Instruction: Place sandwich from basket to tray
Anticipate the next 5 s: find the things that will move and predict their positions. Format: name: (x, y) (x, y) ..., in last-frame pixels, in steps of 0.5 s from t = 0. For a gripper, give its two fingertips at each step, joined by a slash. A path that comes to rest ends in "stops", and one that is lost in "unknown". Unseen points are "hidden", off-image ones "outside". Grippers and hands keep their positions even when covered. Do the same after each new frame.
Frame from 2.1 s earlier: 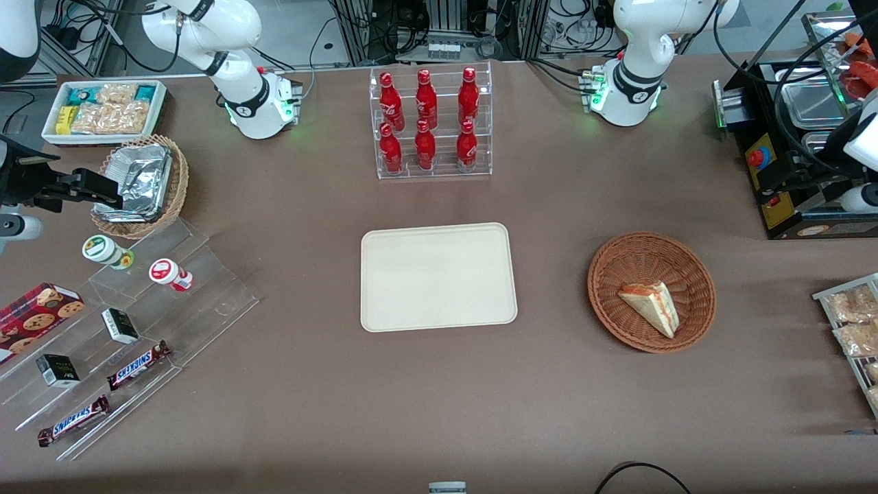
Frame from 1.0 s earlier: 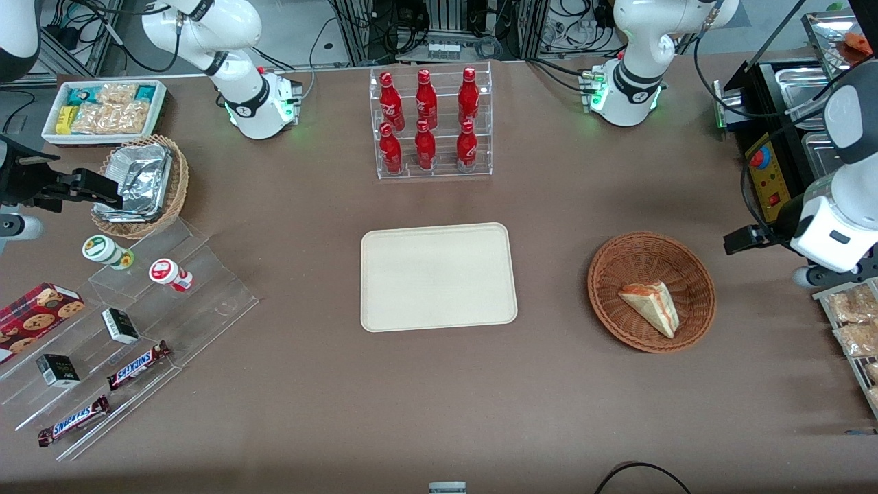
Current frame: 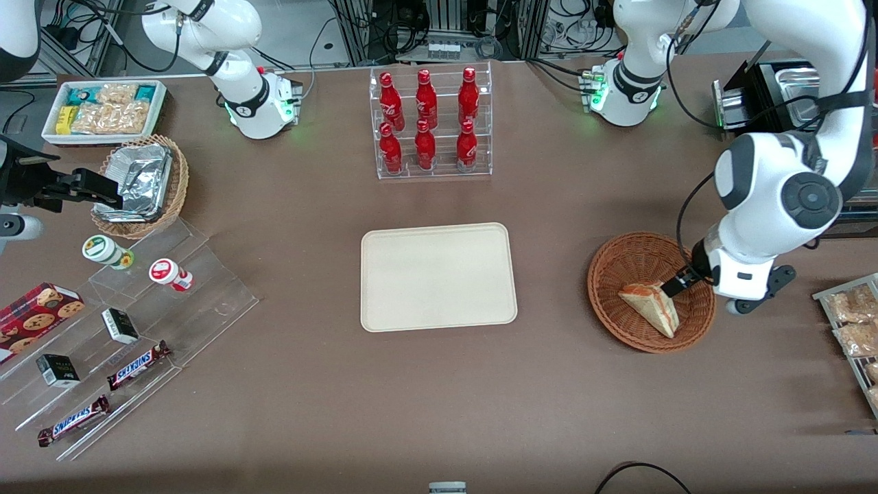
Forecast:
triangular sandwich: (652, 306) (652, 306) (652, 306) (652, 306) (650, 305) (647, 304) (644, 302) (575, 299) (506, 284) (443, 268) (432, 266)
gripper: (667, 290)/(699, 266) (653, 296)/(683, 272) (651, 305)/(680, 281) (646, 308)/(674, 284) (642, 307)/(669, 284) (649, 302)/(660, 294) (655, 296)/(661, 292) (571, 277)/(578, 275) (492, 254)/(499, 253) (433, 250)/(439, 250) (427, 247)/(433, 247)

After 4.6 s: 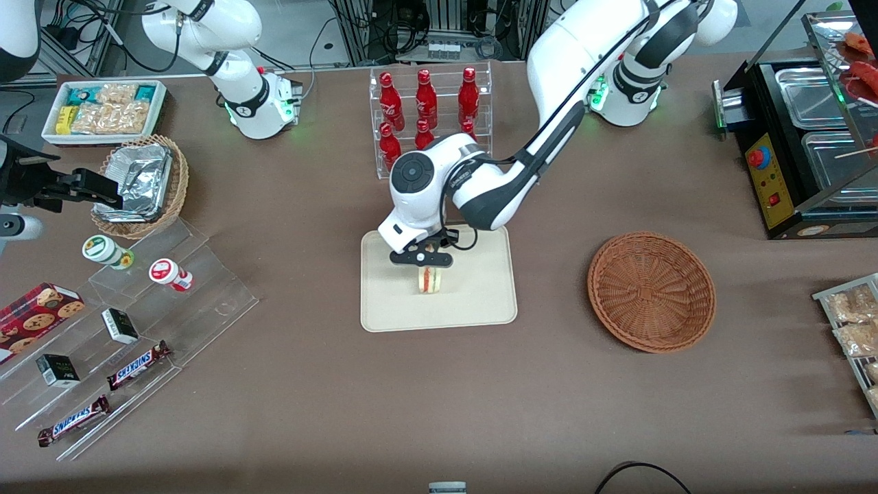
gripper: (429, 249)/(435, 249) (428, 247)/(434, 248) (439, 257)/(445, 257) (431, 258)/(450, 258) (422, 261)/(463, 258) (470, 262)/(518, 252) (550, 257)/(601, 242) (645, 243)/(700, 232) (694, 229)/(752, 222) (706, 201)/(765, 195) (749, 183)/(807, 183)

